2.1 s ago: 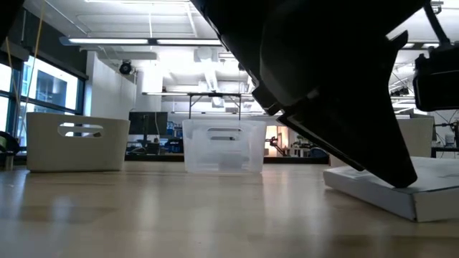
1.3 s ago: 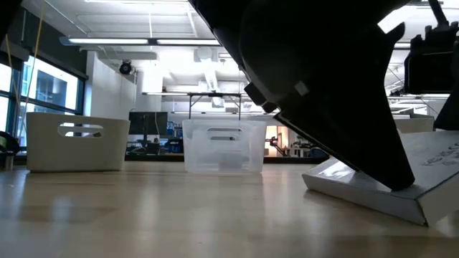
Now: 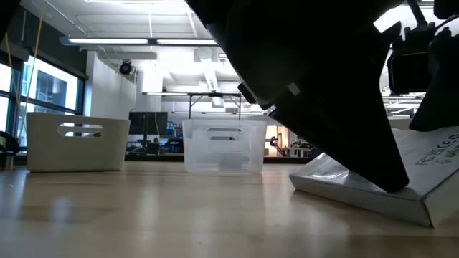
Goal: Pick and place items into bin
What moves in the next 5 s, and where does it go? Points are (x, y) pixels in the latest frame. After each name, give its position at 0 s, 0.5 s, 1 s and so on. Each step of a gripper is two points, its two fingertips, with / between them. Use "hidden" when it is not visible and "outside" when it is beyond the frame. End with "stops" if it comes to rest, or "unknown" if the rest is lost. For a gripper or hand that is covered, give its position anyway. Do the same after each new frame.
flat white cardboard box: (408, 168) (404, 167) (400, 166) (388, 138) (373, 93) (368, 58) (362, 43) (357, 58) (354, 82) (361, 104) (368, 124)
robot's left gripper: (356, 157)/(388, 174) (355, 156)/(385, 174) (355, 151)/(384, 172) (318, 123)/(328, 145) (243, 134)/(235, 160) (211, 131)/(198, 157) (212, 126)/(200, 152) (212, 111)/(200, 140) (212, 103)/(201, 132) (212, 100)/(202, 129) (212, 100)/(202, 128)
robot's right gripper: (401, 130)/(403, 151) (396, 121)/(398, 140) (399, 134)/(399, 140) (393, 124)/(393, 129) (389, 77)/(389, 81) (385, 44)/(385, 48) (381, 32)/(381, 34) (372, 46)/(372, 48) (369, 70)/(369, 71) (372, 91)/(373, 92) (385, 113)/(386, 114)

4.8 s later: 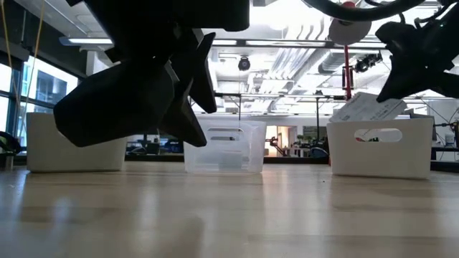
flat white cardboard box: (366, 117) (372, 134) (374, 148) hidden hidden hidden hidden hidden hidden hidden hidden
robot's left gripper: (212, 100)/(202, 129) (212, 100)/(202, 128) (213, 100)/(203, 128) (214, 97)/(205, 126) (229, 79)/(214, 108) outside/(246, 1) outside outside outside (196, 19)/(199, 19) (145, 24)/(146, 24)
robot's right gripper: (380, 101)/(381, 102) (379, 121)/(381, 122) (380, 121)/(387, 126) (368, 101)/(377, 109) (346, 36)/(346, 46) outside outside outside outside (372, 17)/(363, 24) (372, 16)/(363, 24)

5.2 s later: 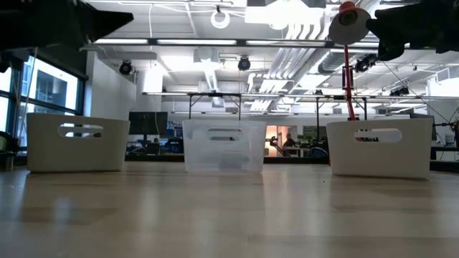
robot's left gripper: (134, 7)/(134, 6) (118, 2)/(116, 2) (114, 4)/(110, 5) (116, 14)/(115, 15) outside outside (121, 29)/(113, 33) (123, 47)/(114, 55) (123, 47)/(115, 56) (123, 47)/(115, 56) (122, 50)/(112, 50)
robot's right gripper: (374, 16)/(365, 24) (377, 16)/(367, 23) (377, 22)/(366, 30) (368, 30)/(360, 38) (365, 33)/(358, 40) (367, 27)/(360, 34) (360, 53)/(355, 59) (369, 59)/(360, 66) stops

